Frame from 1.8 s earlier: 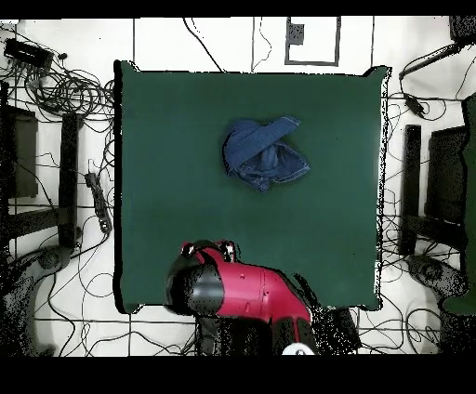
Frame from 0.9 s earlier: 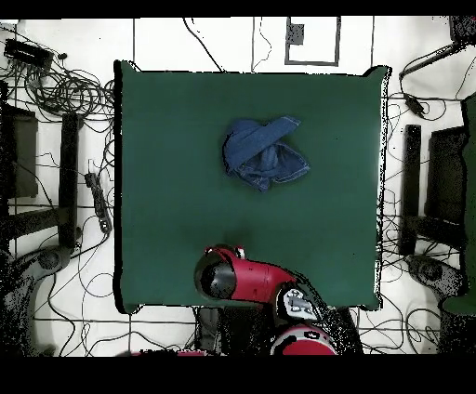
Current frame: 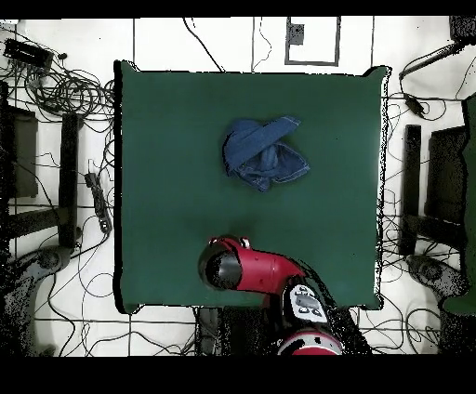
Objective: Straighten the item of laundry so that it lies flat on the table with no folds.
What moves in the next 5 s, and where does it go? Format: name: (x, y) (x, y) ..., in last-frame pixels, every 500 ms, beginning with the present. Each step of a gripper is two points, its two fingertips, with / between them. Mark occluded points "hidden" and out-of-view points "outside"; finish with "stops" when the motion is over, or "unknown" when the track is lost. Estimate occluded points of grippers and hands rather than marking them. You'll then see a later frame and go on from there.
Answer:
gripper: (225, 240)/(239, 240) (235, 219)/(249, 219) (244, 199)/(258, 199) (245, 189)/(259, 189) (245, 184)/(259, 185) (248, 182)/(262, 182) (254, 179)/(267, 179) (257, 178)/(259, 178) (258, 178)/(258, 178) (258, 186)/(258, 186) (252, 211)/(252, 211)

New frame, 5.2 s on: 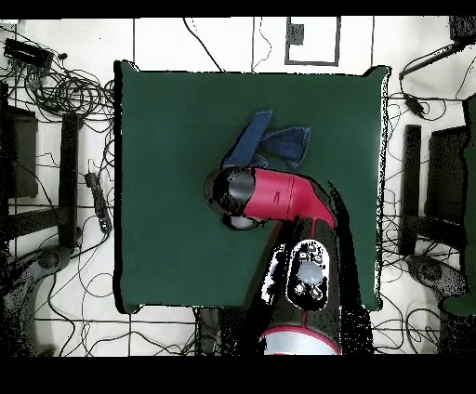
blue denim jeans: (259, 155) (259, 155) (257, 163) (253, 169) (258, 161) (262, 147) (257, 142) (256, 143) (243, 146) (227, 154) (219, 154)
gripper: (251, 214)/(251, 214) (251, 211)/(251, 211) (246, 224)/(246, 224) (244, 213)/(244, 213) (274, 173)/(274, 173) (284, 139)/(284, 139) (275, 143)/(275, 143) (274, 142)/(274, 142) (226, 149)/(226, 149) (167, 163)/(167, 163) (172, 171)/(176, 172)

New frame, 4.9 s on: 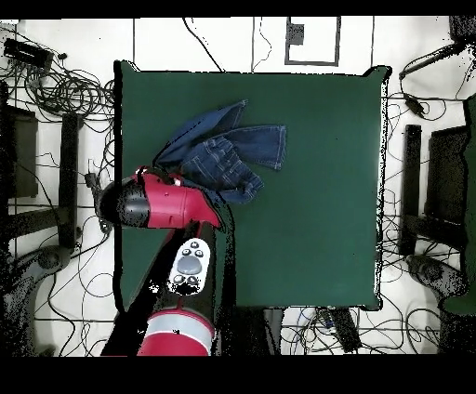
gripper: (171, 171)/(173, 172) (187, 172)/(201, 178) (189, 179)/(203, 186) (194, 172)/(210, 180) (236, 164)/(251, 172) (267, 165)/(282, 173) (258, 160)/(272, 167) (245, 154)/(259, 161) (243, 152)/(257, 158) (242, 156)/(255, 161) (243, 162)/(256, 167)

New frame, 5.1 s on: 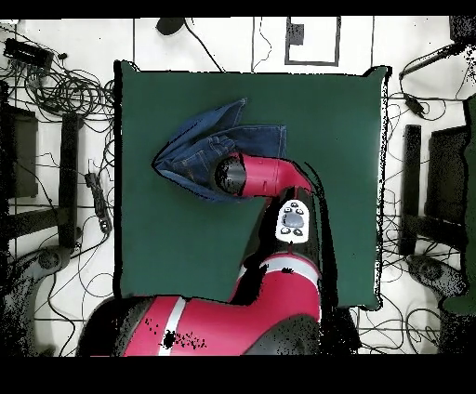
gripper: (244, 161)/(257, 166) (257, 171)/(269, 177) (267, 173)/(280, 179) (264, 162)/(278, 168) (250, 158)/(265, 164) (232, 162)/(246, 167) (232, 173)/(247, 178) (240, 174)/(254, 178) (242, 172)/(256, 177) (240, 179)/(253, 184) (242, 199)/(255, 204)

